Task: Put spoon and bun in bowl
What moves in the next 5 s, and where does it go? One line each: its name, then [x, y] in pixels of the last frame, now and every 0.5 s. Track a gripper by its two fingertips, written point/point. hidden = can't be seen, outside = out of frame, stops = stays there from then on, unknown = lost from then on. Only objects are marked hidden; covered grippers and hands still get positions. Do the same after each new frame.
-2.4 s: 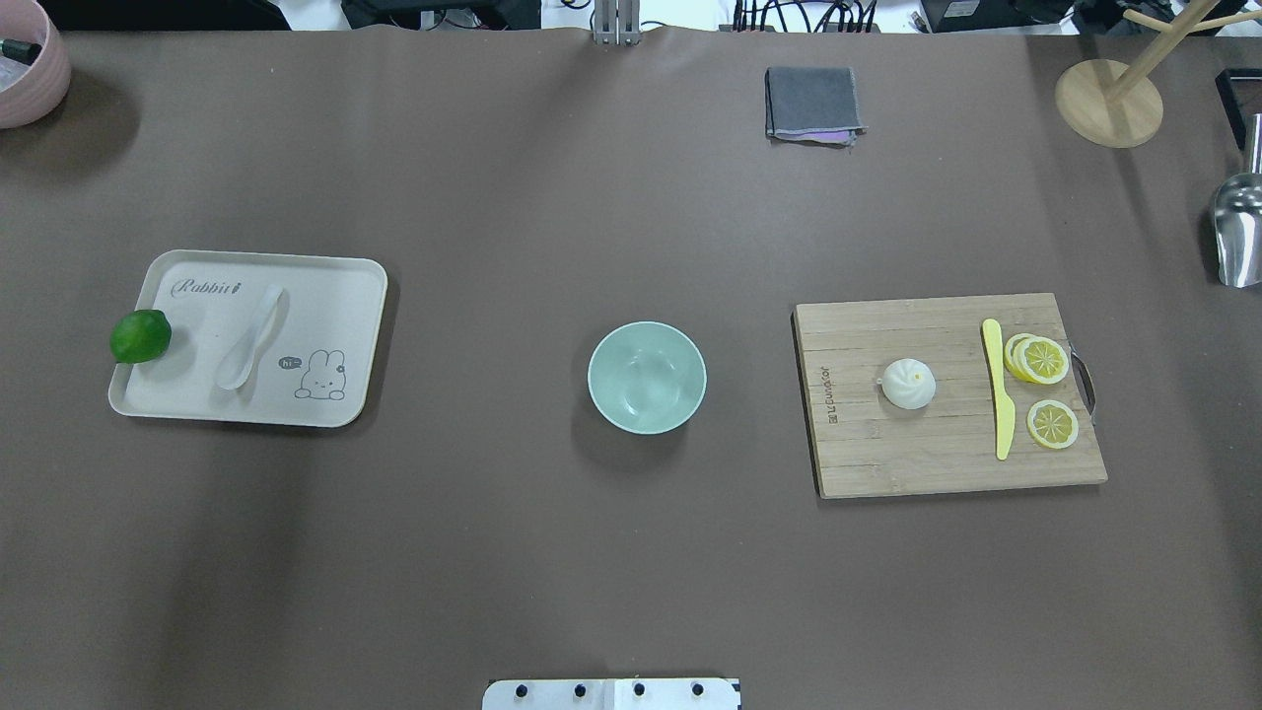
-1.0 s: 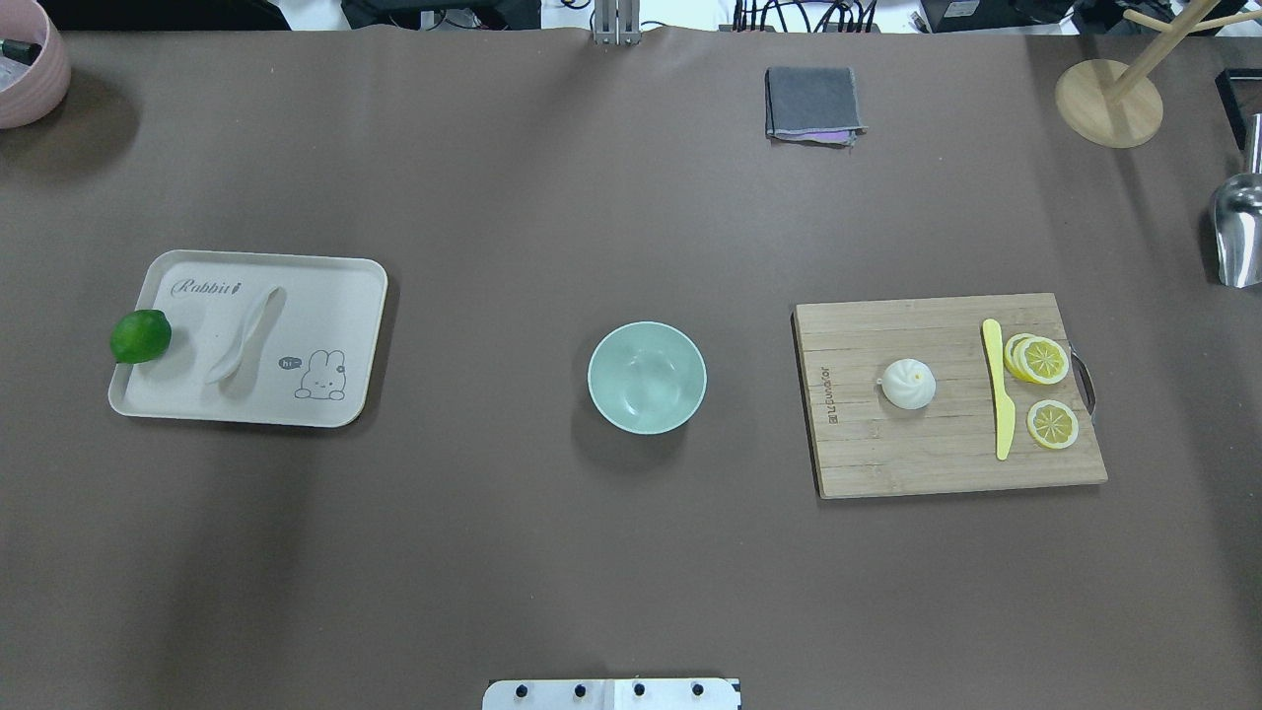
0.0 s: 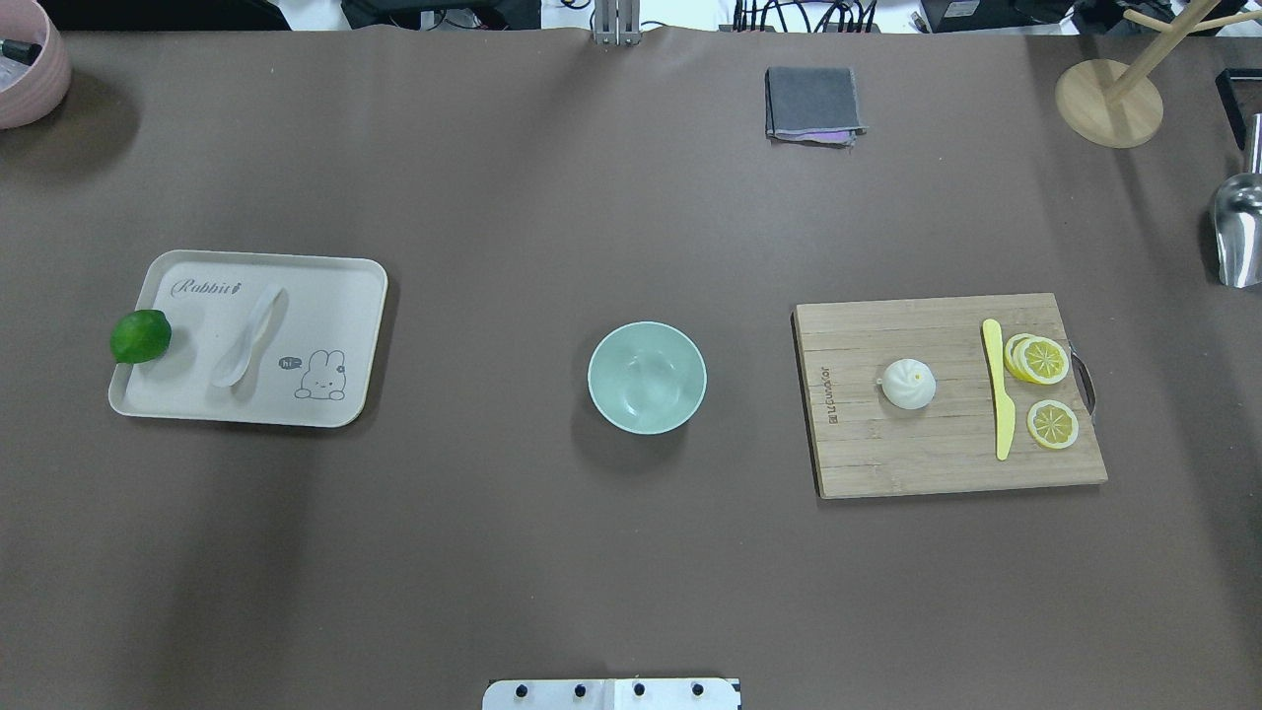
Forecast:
white ceramic spoon: [246, 339] [243, 337] [243, 337] [243, 337] [245, 338] [249, 341] [243, 337] [246, 339] [252, 338] [305, 317] [419, 318]
robot's left gripper: outside outside outside outside/[2, 291] [109, 281]/[176, 297] [193, 288]/[250, 305] [239, 307]/[289, 325] [246, 318]/[279, 330] [262, 319]/[273, 323] [316, 296]/[327, 300] [479, 299]/[490, 300]
robot's right gripper: outside outside outside outside [1137, 320]/[1203, 318] [1016, 332]/[1084, 326] [961, 343]/[1028, 333] [952, 343]/[1019, 332] [945, 342]/[1013, 334] [923, 357]/[991, 347] [892, 377]/[959, 365]

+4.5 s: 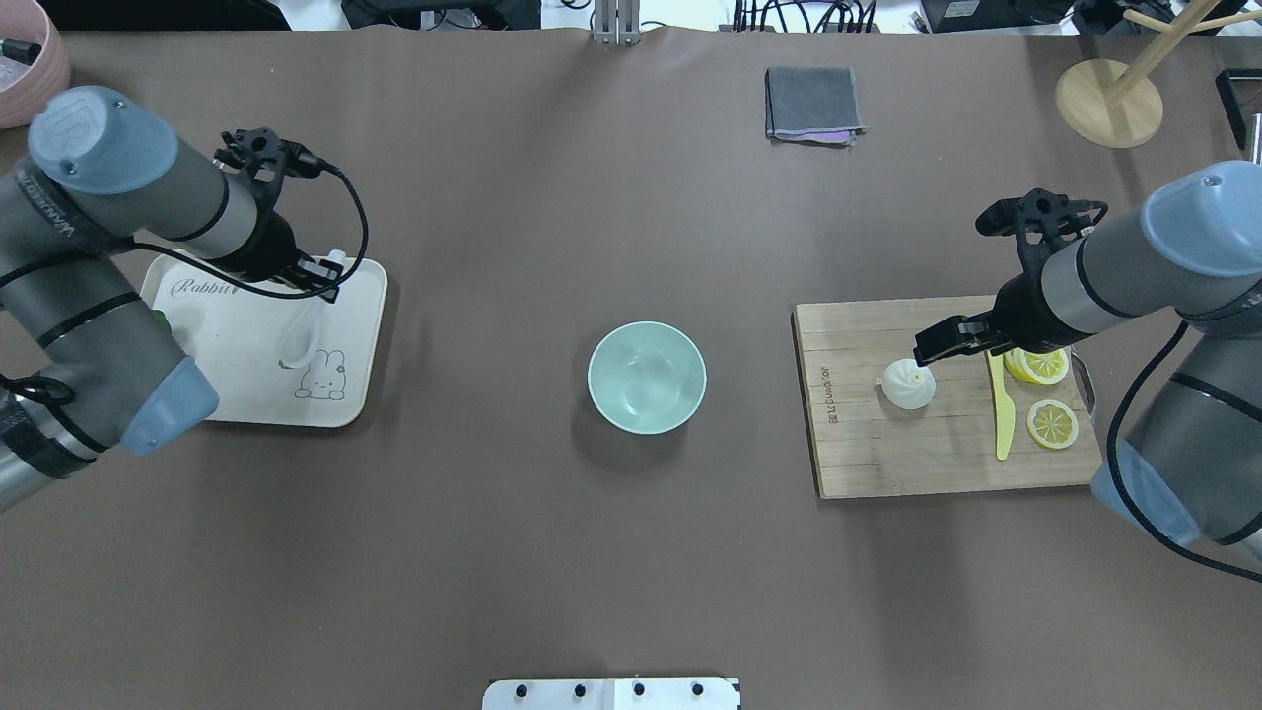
white ceramic spoon: [308, 316] [427, 320] [578, 346] [639, 356] stops
white steamed bun: [907, 383] [907, 383] [907, 383] [905, 384] [901, 385] [868, 373] [753, 372] [658, 387] [631, 395] [655, 396] [655, 396]
robot's left gripper: [324, 295]/[335, 298] [488, 300]/[500, 301] [601, 320]/[614, 320] [641, 321]/[654, 321] [661, 331]/[674, 332] [612, 326]/[670, 327] [322, 303]/[390, 311] [133, 289]/[195, 309] [103, 293]/[165, 314] [91, 292]/[153, 313] outside/[42, 295]
robot's right gripper: [921, 358]/[989, 348] [890, 377]/[957, 365] [882, 385]/[945, 373] [874, 386]/[930, 374] [889, 382]/[907, 378] [870, 367]/[884, 365] [747, 352]/[760, 353] [636, 377]/[647, 378] [619, 378]/[640, 380] [628, 377]/[702, 384] [782, 339]/[855, 346]

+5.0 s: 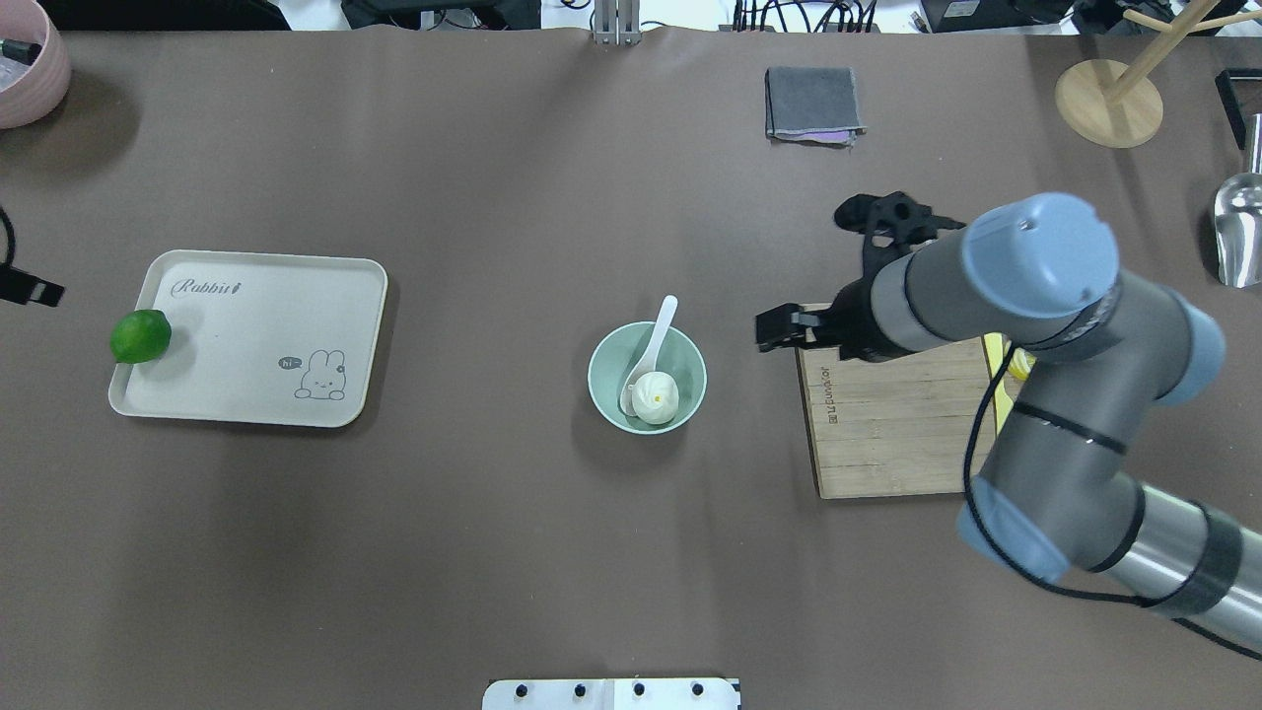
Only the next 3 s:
robot's left gripper: outside/[58, 297] outside outside outside outside outside outside
robot's right gripper: [763, 345]/[836, 352] [1033, 306]/[1104, 296] outside outside outside stops

